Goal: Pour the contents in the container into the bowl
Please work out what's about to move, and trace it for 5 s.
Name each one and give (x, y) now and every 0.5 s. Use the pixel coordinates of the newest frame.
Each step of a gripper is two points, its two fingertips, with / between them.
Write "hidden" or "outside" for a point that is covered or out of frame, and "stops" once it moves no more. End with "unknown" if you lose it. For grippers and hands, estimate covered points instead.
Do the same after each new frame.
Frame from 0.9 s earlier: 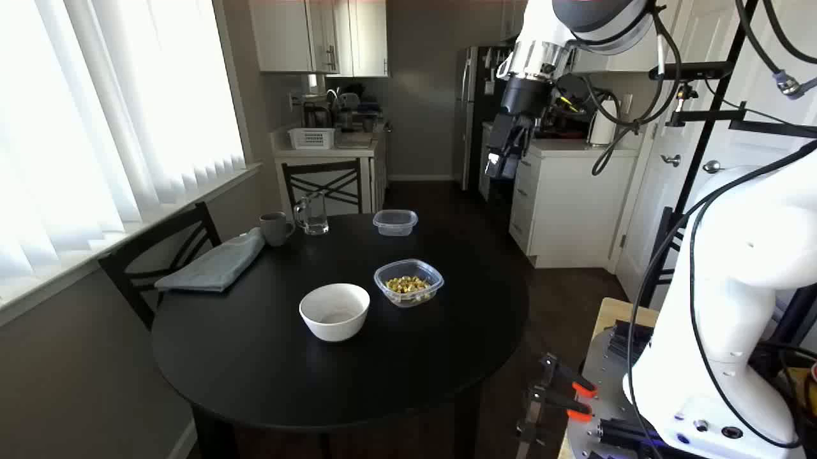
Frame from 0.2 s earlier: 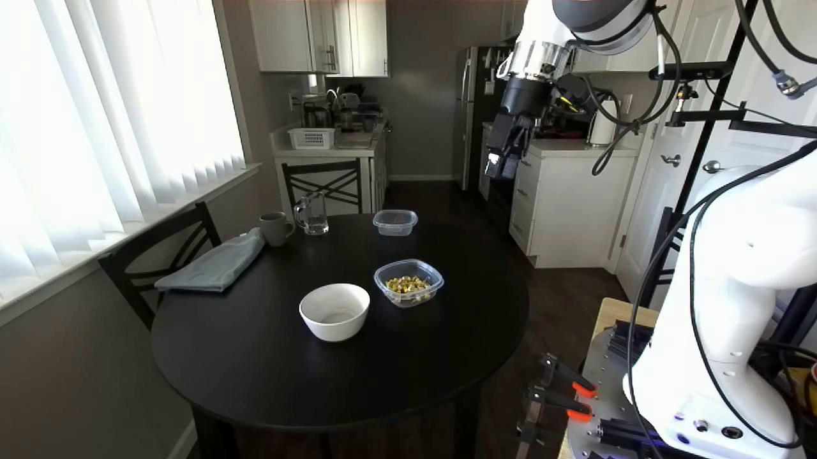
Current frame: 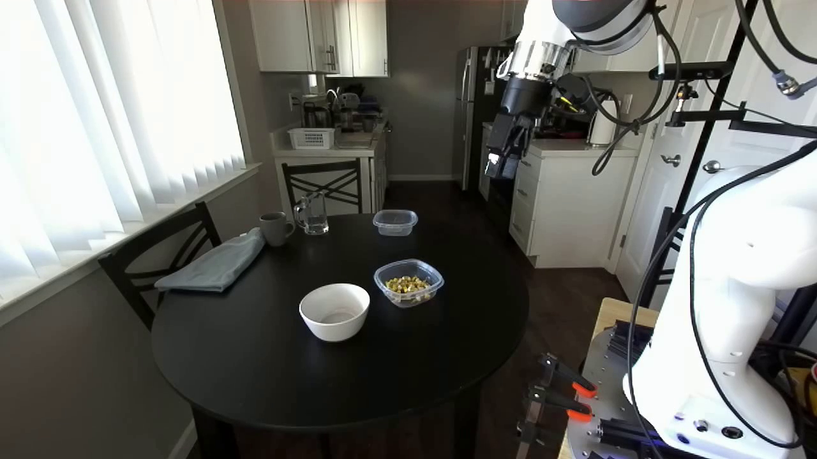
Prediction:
gripper: (508, 178)/(491, 177) (463, 178)/(445, 179) (419, 205)/(392, 202) (391, 252)/(362, 251) (383, 267)/(354, 265) (394, 264)/(365, 268) (403, 273)/(373, 281) (393, 277)/(363, 285) (391, 283)/(361, 289) (387, 286)/(366, 290) (386, 286)/(379, 287)

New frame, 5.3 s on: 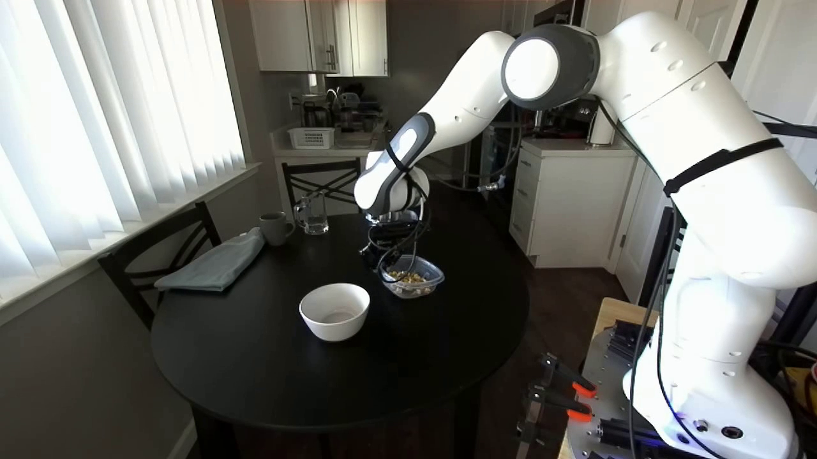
clear plastic container: (411, 277) (400, 265) (360, 260) (327, 259) (307, 256) (305, 250) (301, 248) (297, 253) (297, 252) (298, 249) (297, 244)
yellow snack pieces: (408, 282) (397, 271) (359, 266) (325, 268) (304, 267) (302, 261) (301, 263) (303, 274) (322, 291) (336, 310) (337, 314)
gripper: (383, 279)/(381, 279) (371, 259)/(369, 259) (331, 246)/(329, 246) (295, 238)/(293, 237) (280, 226)/(278, 225) (284, 218)/(282, 216) (282, 219)/(281, 217) (277, 222)/(276, 220) (282, 223)/(281, 221) (285, 216)/(284, 214) (285, 211)/(284, 209)

